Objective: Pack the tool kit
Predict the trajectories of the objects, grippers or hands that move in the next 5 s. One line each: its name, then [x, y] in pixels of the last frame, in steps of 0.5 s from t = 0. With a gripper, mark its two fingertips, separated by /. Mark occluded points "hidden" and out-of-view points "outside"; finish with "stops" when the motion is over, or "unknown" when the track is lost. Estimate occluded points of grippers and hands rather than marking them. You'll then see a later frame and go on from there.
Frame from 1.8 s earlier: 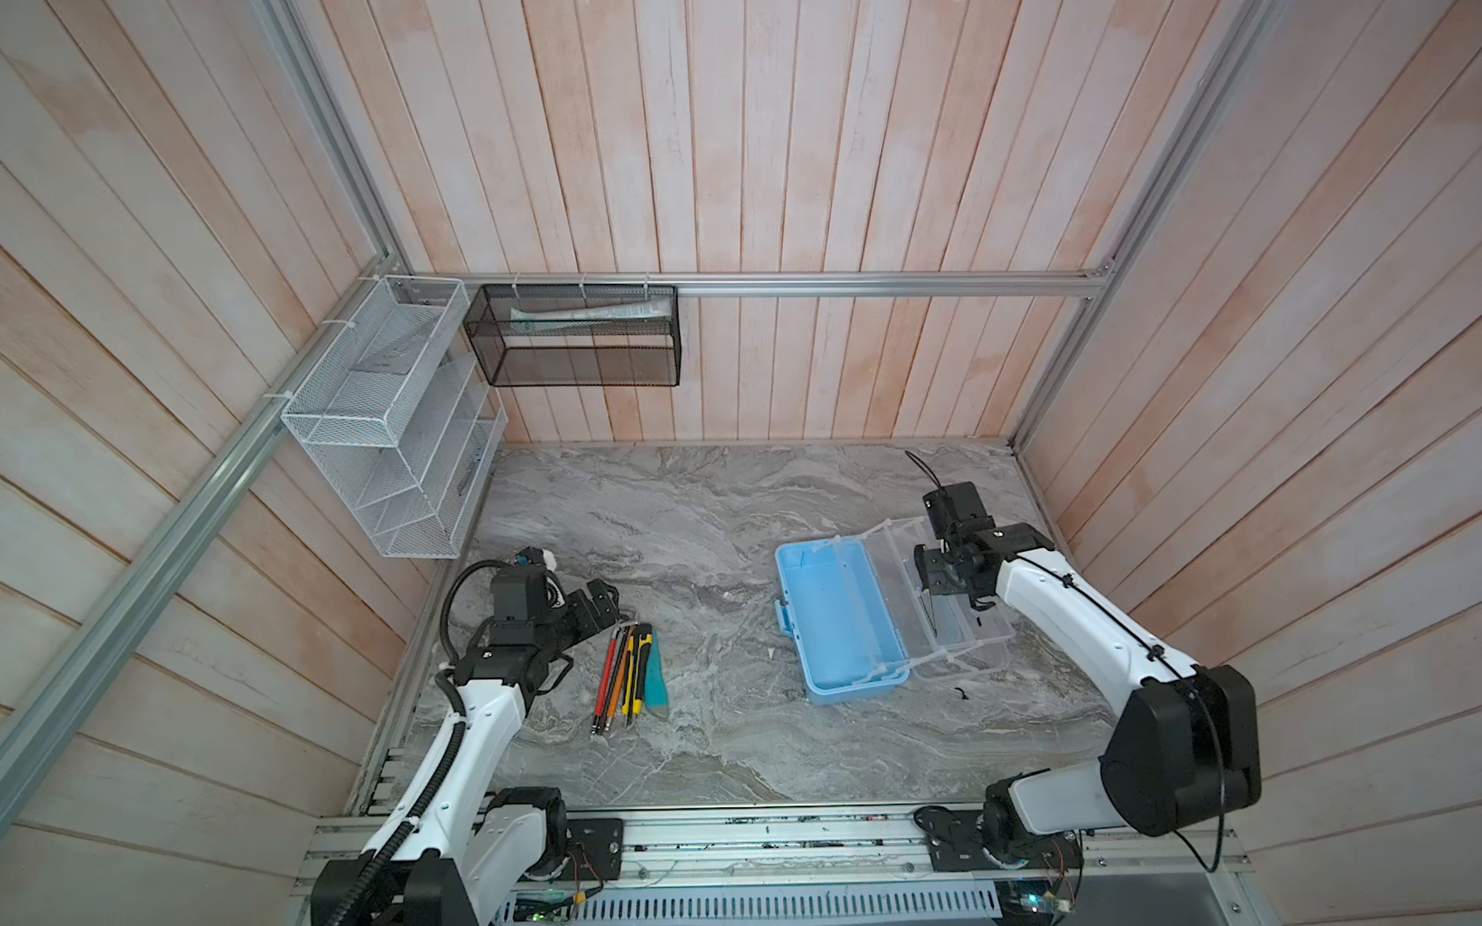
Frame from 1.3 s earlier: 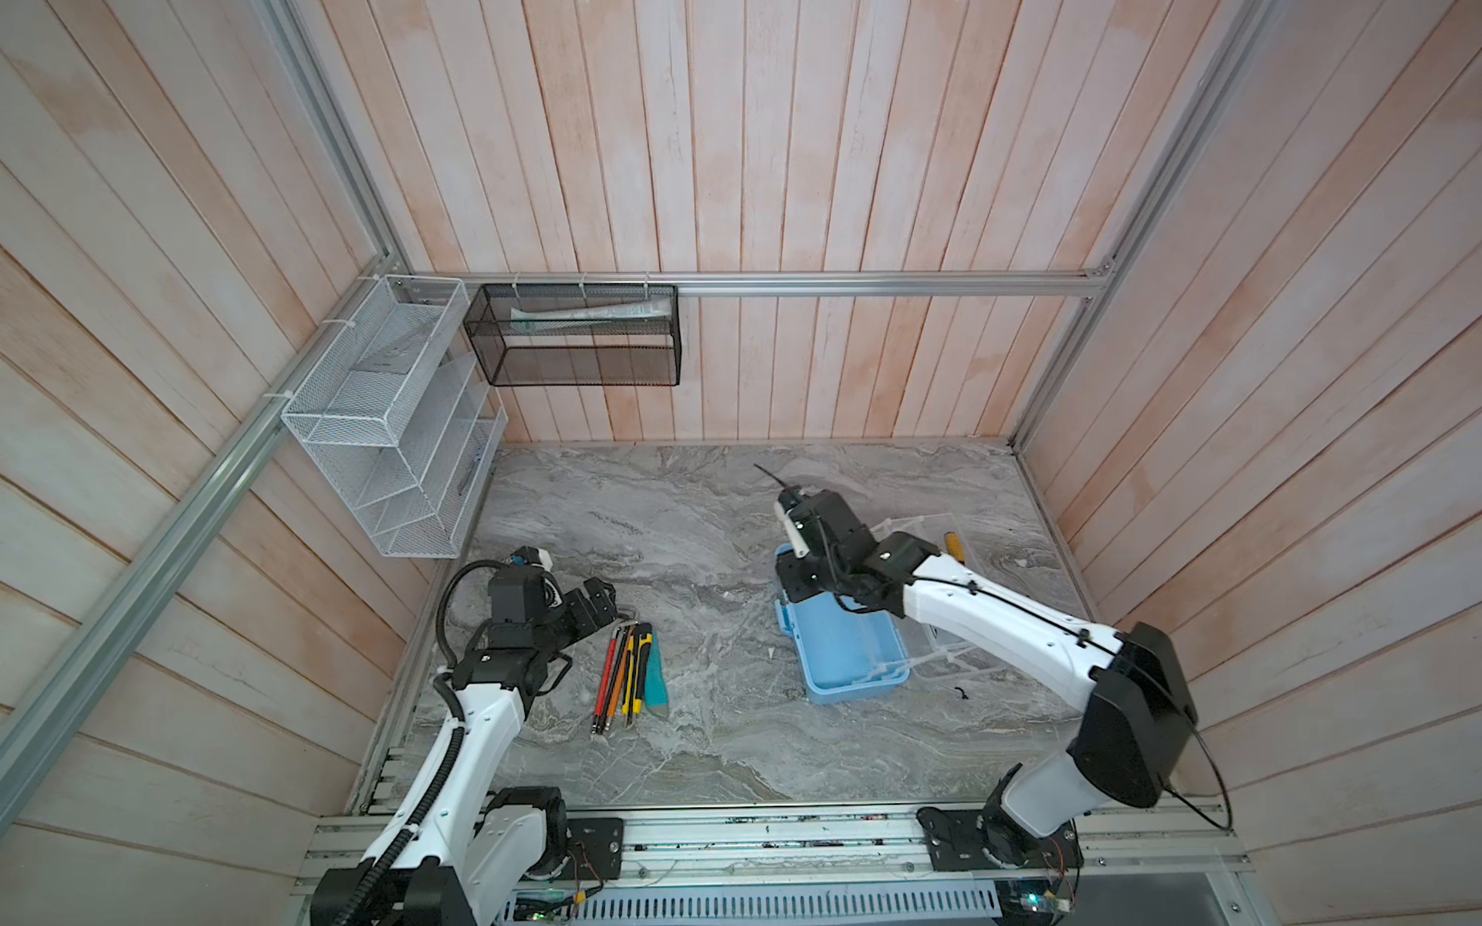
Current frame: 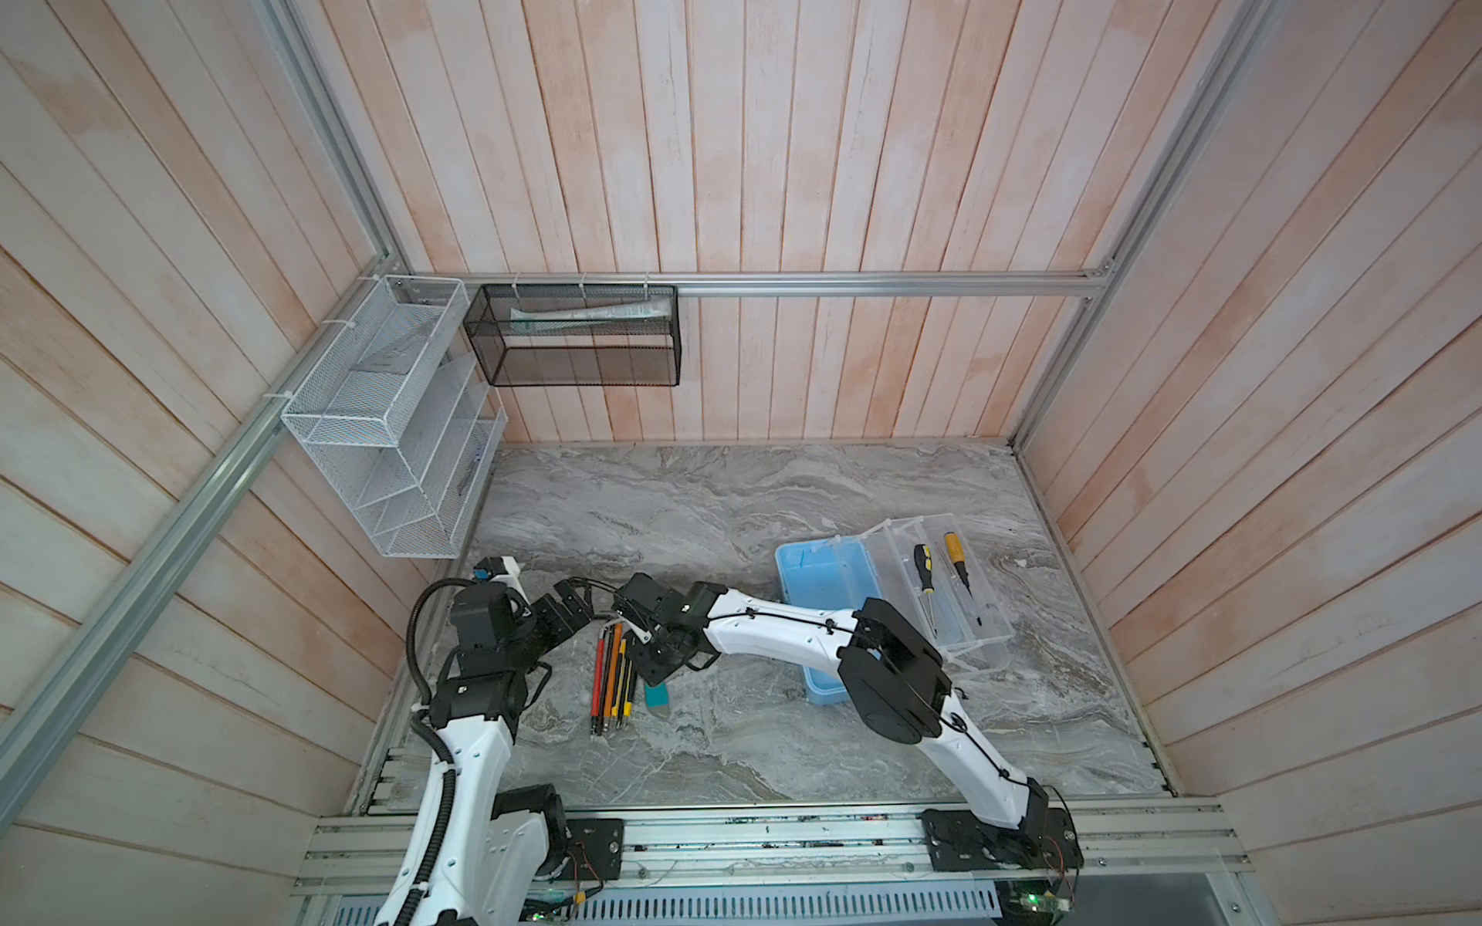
teal utility knife: [655, 674] [669, 664] [725, 623] [850, 597] [880, 607] stops
yellow and black utility knife: [630, 674] [630, 674] [630, 674] [630, 674] [630, 674] [630, 674] [630, 674] [630, 674] [657, 671] stops
robot's left gripper: [544, 615]/[588, 585] [542, 616]/[587, 587] [544, 618]/[588, 588] [545, 619]/[589, 589] [545, 619]/[589, 589] [537, 620]/[582, 588] [518, 628]/[563, 591] stops
robot's right gripper: [641, 672]/[659, 658] [656, 668]/[667, 659] [705, 612]/[716, 605] [849, 583]/[862, 580] [863, 596]/[887, 591] [733, 581]/[759, 573] [625, 647]/[647, 632] [618, 669]/[641, 651] [658, 659]/[681, 640] [653, 666]/[680, 652] [654, 669]/[681, 655]

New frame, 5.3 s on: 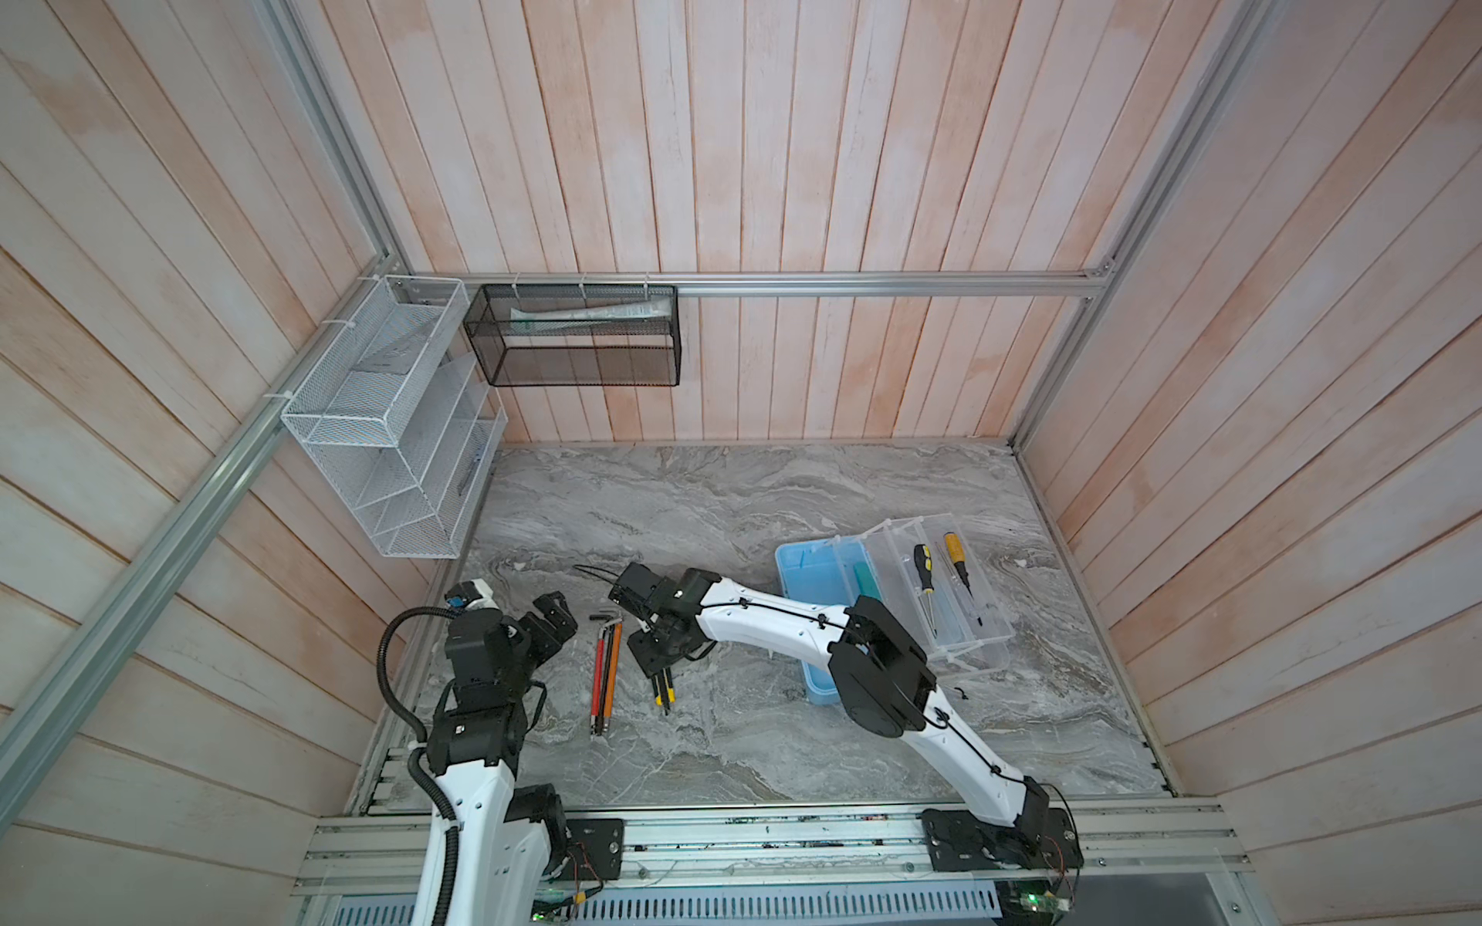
yellow and black utility knife: [655, 667] [682, 661] [767, 595] [858, 588] [892, 588] stops
orange hex key: [611, 674] [611, 674] [611, 674] [611, 674] [611, 674] [630, 667] [648, 662] [648, 662] [648, 662] [660, 657] [687, 649]
black hex key: [607, 674] [607, 674] [607, 674] [607, 674] [607, 674] [623, 671] [644, 669] stops
red hex key: [597, 678] [597, 678] [597, 678] [597, 678] [599, 680] [618, 676] [634, 671] stops
robot's left gripper: [514, 632]/[560, 596] [515, 632]/[561, 597] [555, 663]/[594, 627] [580, 669]/[619, 636] [594, 671]/[634, 640] [613, 667]/[653, 639] [569, 629]/[610, 595] [544, 643]/[580, 603] stops
robot's right gripper: [641, 666]/[668, 650] [660, 666]/[672, 657] [746, 590]/[761, 584] [859, 576]/[876, 572] [872, 583]/[895, 575] [835, 560]/[864, 552] [698, 615]/[717, 603] [637, 647]/[650, 636] [638, 651]/[648, 643] [639, 649]/[650, 640] [645, 636]/[647, 634]

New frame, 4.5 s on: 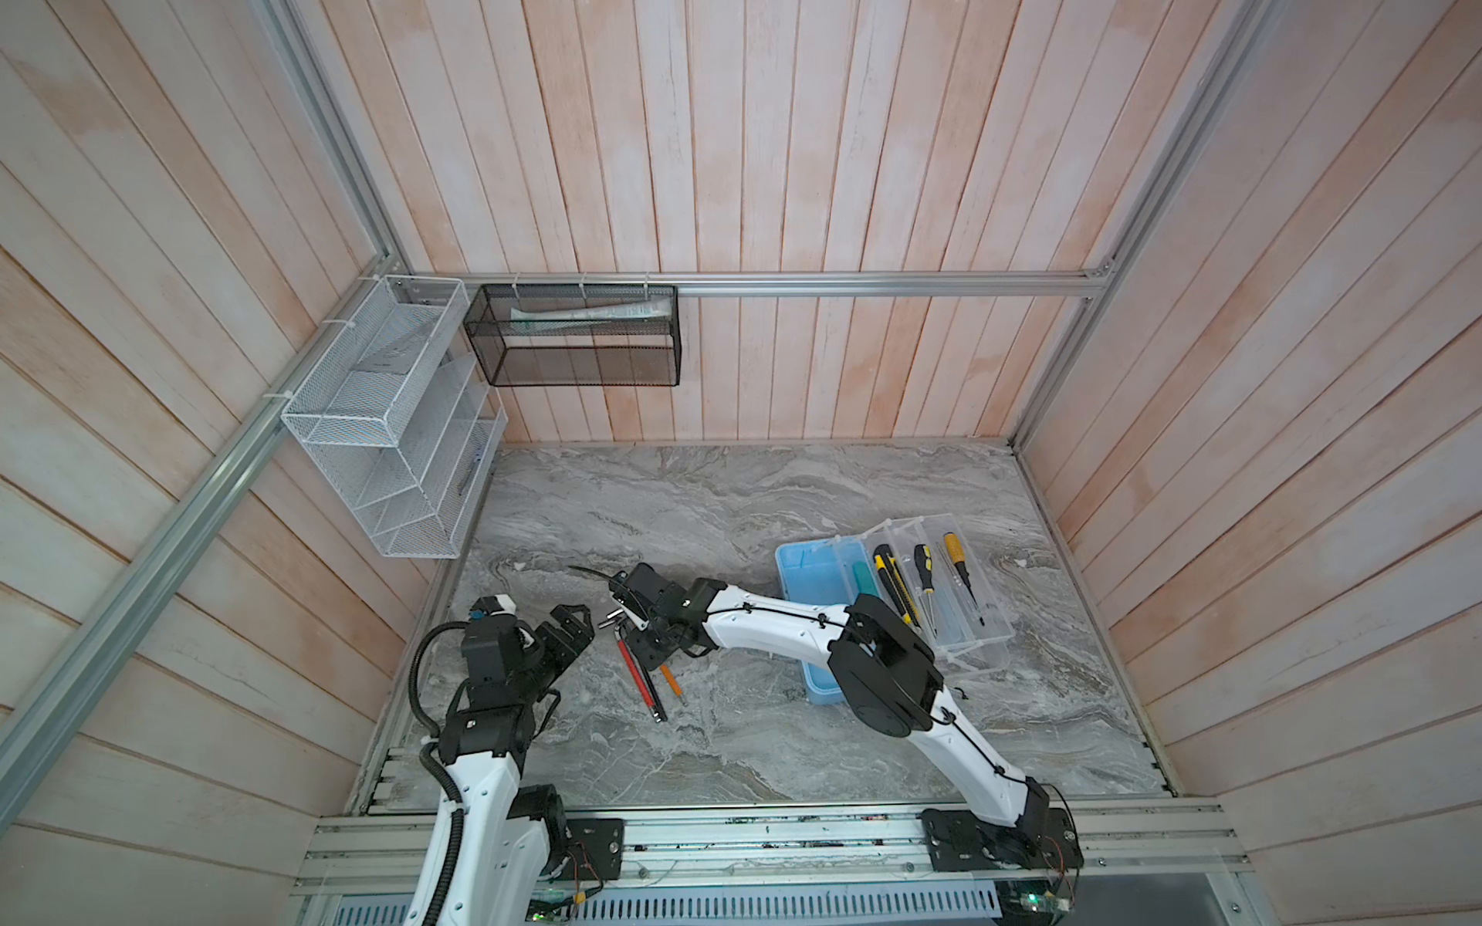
orange hex key: [660, 657] [687, 649] [727, 631] [790, 609] [829, 625] stops
robot's left gripper: [550, 649]/[586, 610] [550, 650]/[586, 611] [558, 662]/[593, 624] [581, 665]/[615, 630] [594, 661]/[627, 629] [595, 662]/[629, 631] [578, 652]/[614, 619] [543, 650]/[579, 611] stops
robot's right gripper: [639, 649]/[650, 640] [645, 636]/[647, 634] [698, 604]/[700, 602] [797, 575]/[799, 574] [817, 588]/[820, 588] [821, 591]/[829, 589] [748, 576]/[768, 568] [633, 648]/[648, 633] [627, 655]/[640, 642] [635, 645]/[643, 637] [635, 638]/[640, 633]

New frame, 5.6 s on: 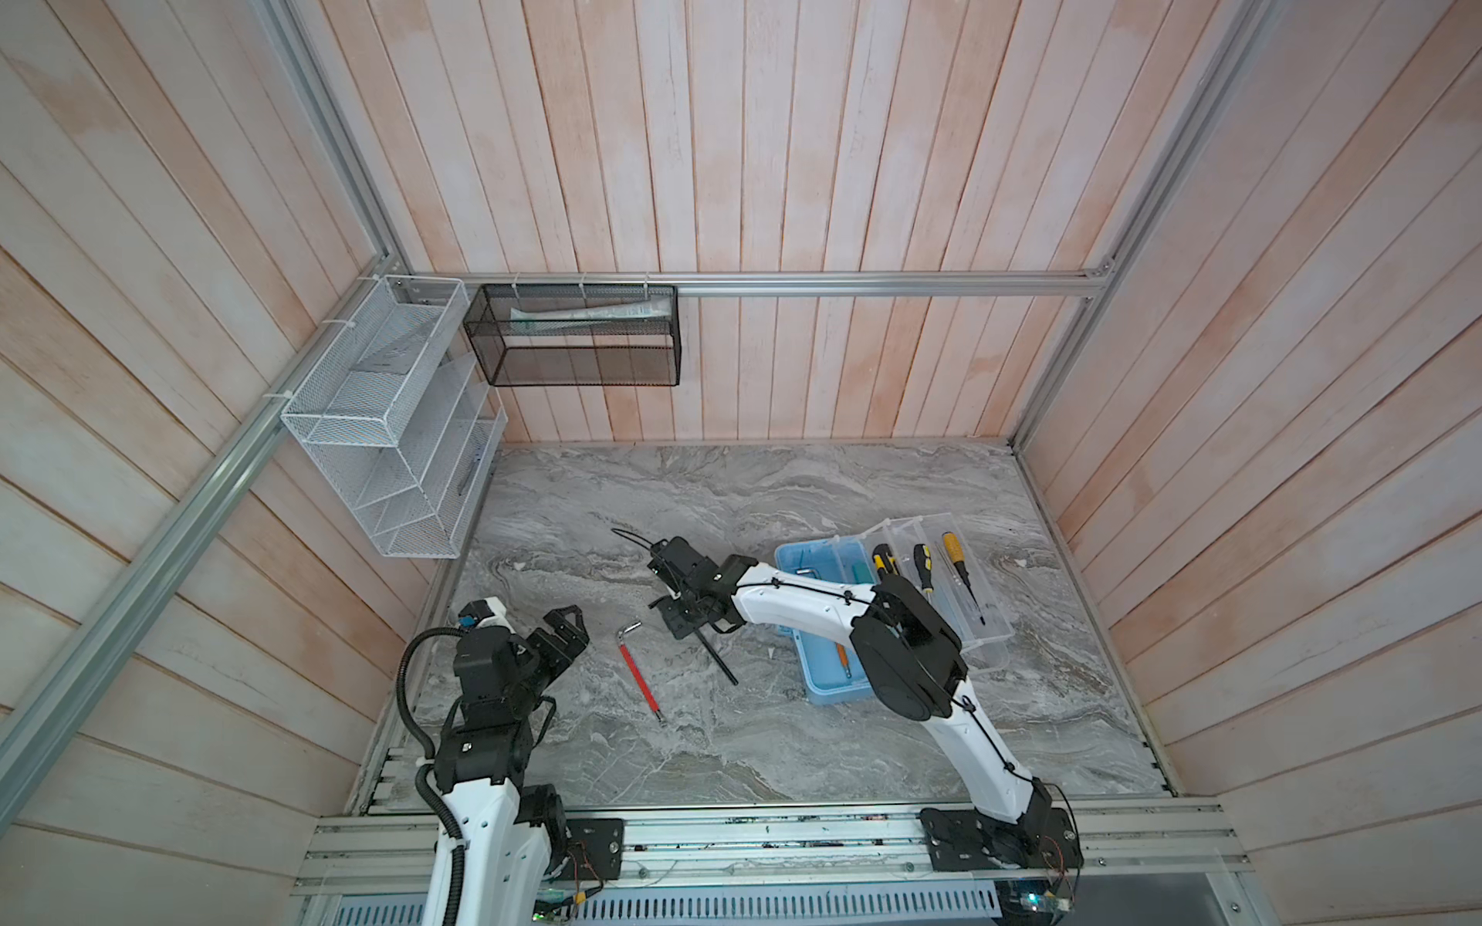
black hex key: [699, 637] [716, 613] [731, 600] [747, 587] [771, 580] [817, 601] [815, 632] stops
robot's left gripper: [539, 648]/[577, 610] [551, 652]/[588, 616] [553, 649]/[590, 614] [553, 649]/[590, 614] [553, 649]/[590, 614] [556, 649]/[592, 615] [569, 651]/[606, 619] [560, 637]/[600, 605] [499, 618]/[543, 577] stops
robot's right gripper: [677, 613]/[678, 612] [699, 585]/[700, 584] [727, 569]/[727, 569] [730, 578]/[731, 577] [771, 537]/[771, 537] [825, 571]/[825, 571] [809, 602]/[809, 602] [776, 570]/[784, 568] [628, 633]/[646, 620] [622, 669]/[637, 655] [618, 662]/[624, 656]

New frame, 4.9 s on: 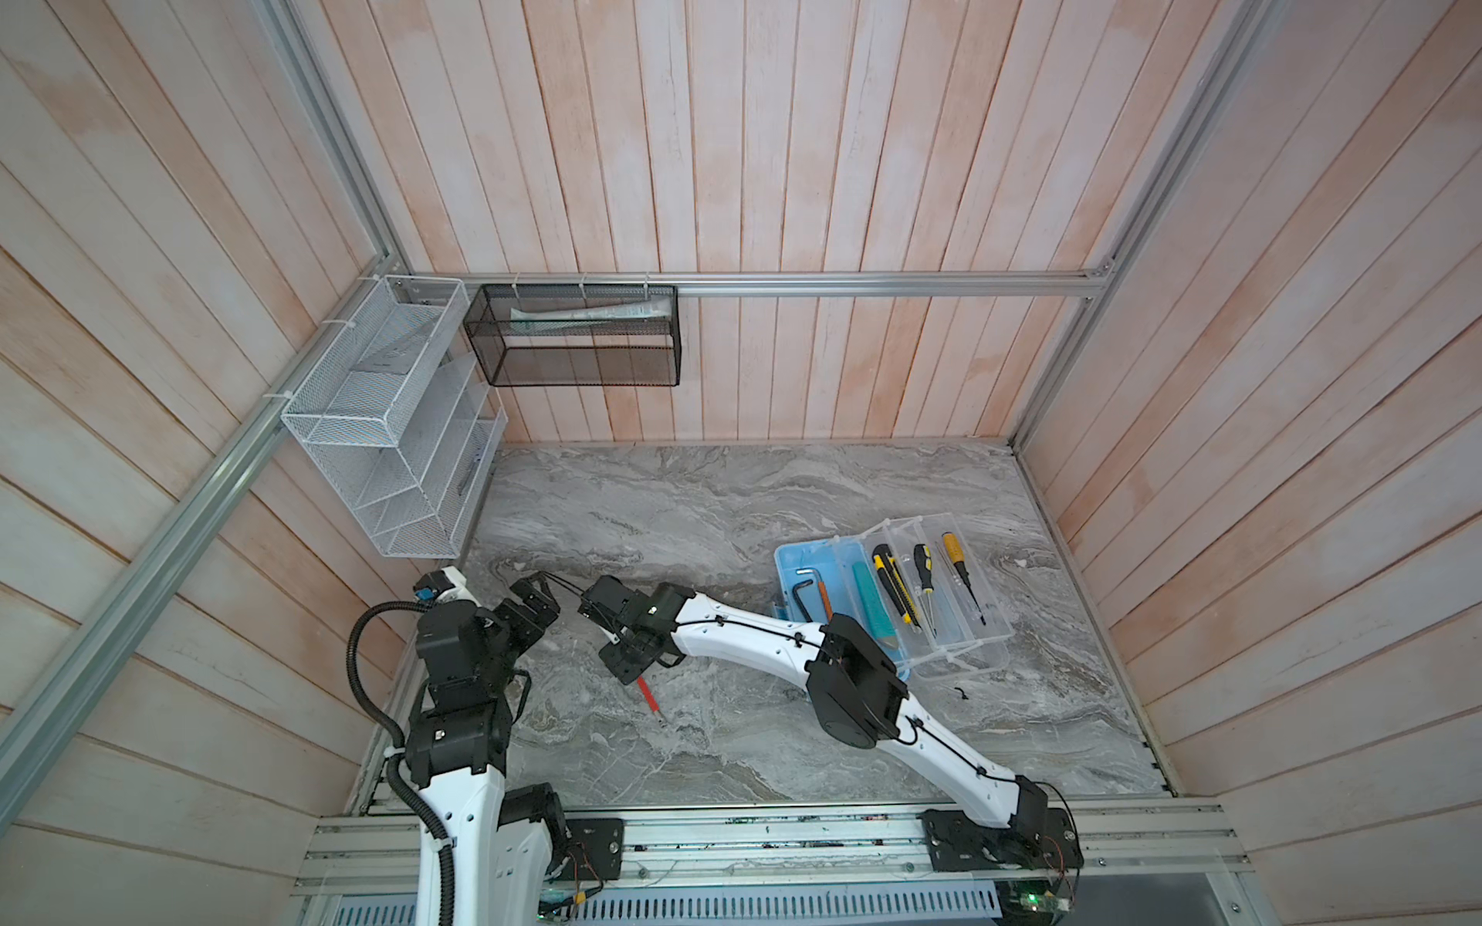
blue toolbox with clear lid: [892, 607] [892, 607] [892, 607] [892, 607] [892, 607] [892, 607] [892, 607] [892, 607] [892, 607] [846, 614] [831, 616]
teal utility knife: [875, 607] [875, 607] [875, 607] [875, 607] [875, 607] [875, 607] [875, 607] [875, 607] [875, 607] [830, 610] [815, 613]
yellow and black utility knife: [896, 586] [896, 586] [896, 586] [896, 586] [896, 586] [896, 586] [896, 586] [896, 586] [896, 586] [853, 593] [836, 595]
orange hex key: [829, 620] [829, 620] [829, 620] [829, 620] [831, 621] [833, 623] [834, 623] [835, 623] [836, 623] [791, 626] [778, 627]
black hex key: [813, 632] [813, 632] [813, 632] [813, 632] [813, 632] [813, 632] [813, 632] [813, 632] [813, 632] [772, 631] [757, 634]
red hex key: [637, 671] [655, 667] [706, 609] [809, 609] [830, 615] [831, 623] [830, 625] [828, 625] [827, 625] [786, 626] [771, 627]
yellow-handled screwdriver: [963, 574] [963, 574] [963, 574] [963, 574] [963, 574] [963, 574] hidden hidden hidden [925, 590] [903, 590]
black-handled screwdriver: [929, 583] [929, 583] [929, 583] [929, 583] [929, 583] [929, 583] [929, 583] [929, 583] [929, 583] [883, 593] [866, 595]
robot's left gripper: [497, 617]/[541, 577] [500, 615]/[544, 577] [522, 603]/[564, 570] [612, 608]/[656, 588] [670, 608]/[715, 594] [694, 615]/[739, 603] [729, 599]/[777, 591] [750, 614]/[800, 614] [749, 611]/[799, 613] [694, 613]/[744, 612] [649, 584]/[699, 576]
robot's right gripper: [620, 665]/[629, 657] [635, 654]/[637, 652] [686, 583]/[689, 582] [798, 561]/[800, 560] [814, 578]/[816, 577] [816, 589]/[818, 589] [808, 555]/[832, 551] [915, 534]/[945, 539] [932, 545]/[961, 552] [939, 546]/[967, 554] [961, 558]/[982, 568]

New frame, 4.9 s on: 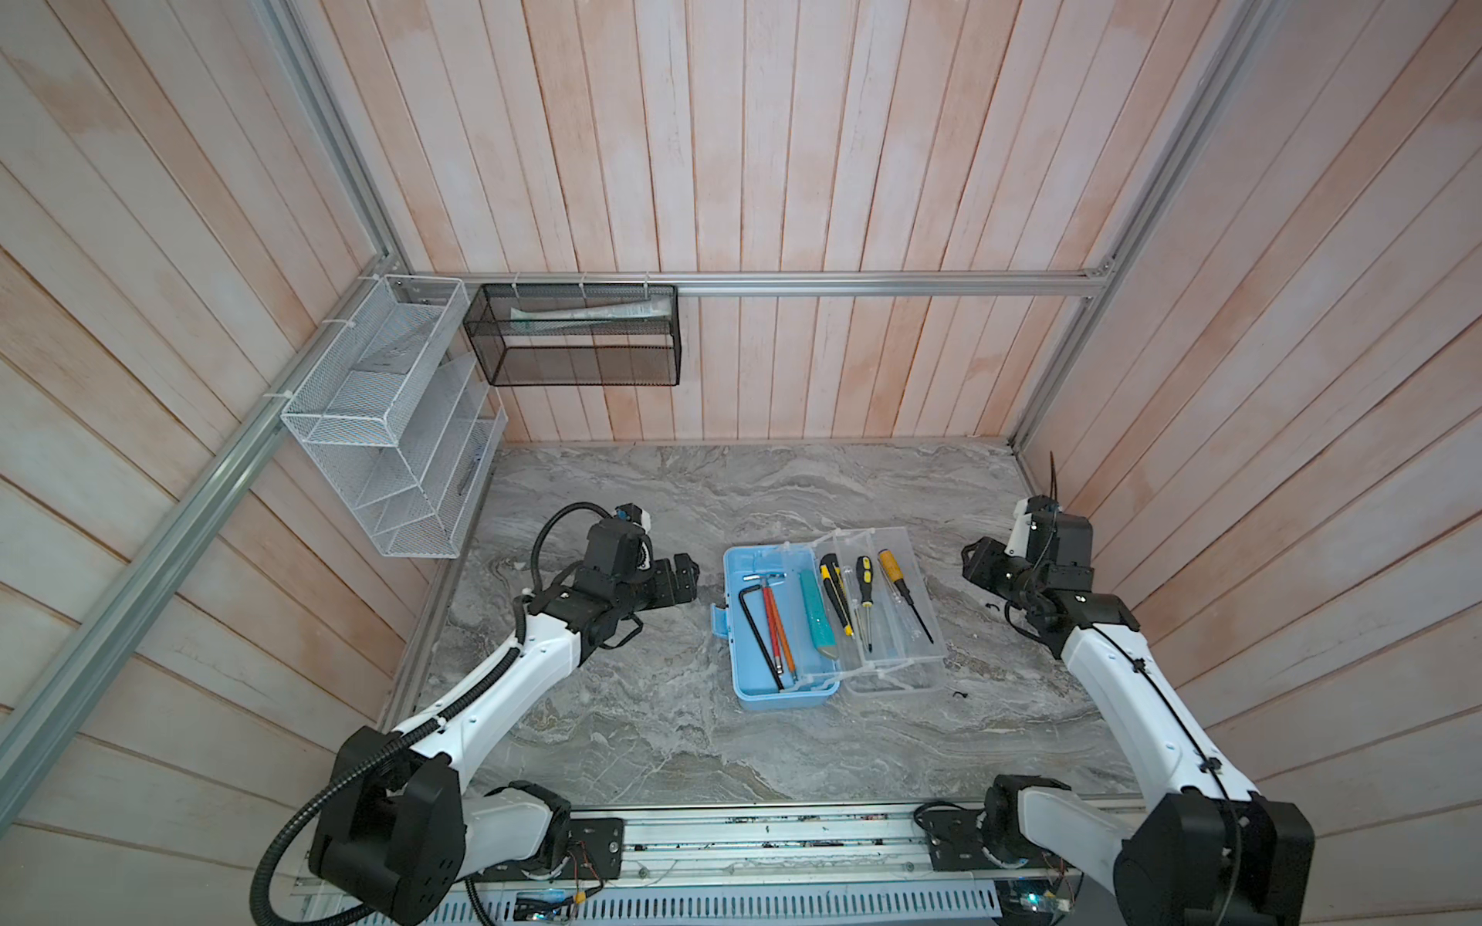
teal utility knife: [815, 613] [815, 613] [815, 613] [815, 613] [815, 613] [811, 613] [809, 613] [812, 613] [813, 613] [802, 612] [782, 609]
yellow and black utility knife: [836, 595] [836, 595] [836, 595] [836, 595] [836, 595] [832, 595] [830, 595] [833, 595] [834, 595] [821, 593] [802, 593]
yellow-handled screwdriver: [903, 590] [903, 590] [903, 590] [903, 590] [903, 590] [900, 592] [901, 592] [907, 591] [908, 590] [891, 585] [848, 587]
black-handled screwdriver: [866, 595] [866, 595] [866, 595] [866, 595] [866, 595] [863, 596] [862, 597] [863, 597] [864, 597] [847, 592] [809, 590]
robot's left gripper: [645, 580]/[698, 571] [664, 615]/[711, 609] [668, 630]/[716, 626] [677, 626]/[717, 621] [689, 608]/[700, 607] [715, 615]/[716, 615] [722, 615]/[722, 615] [721, 619]/[721, 618] stops
robot's right gripper: [965, 551]/[987, 562] [949, 583]/[965, 592] [944, 591]/[956, 598] [937, 605]/[941, 608] [918, 610]/[919, 611] [913, 600]/[913, 600] [912, 591]/[912, 591] [933, 611]/[933, 611] [914, 617]/[914, 618] [916, 597]/[916, 597] [889, 555]/[890, 555]

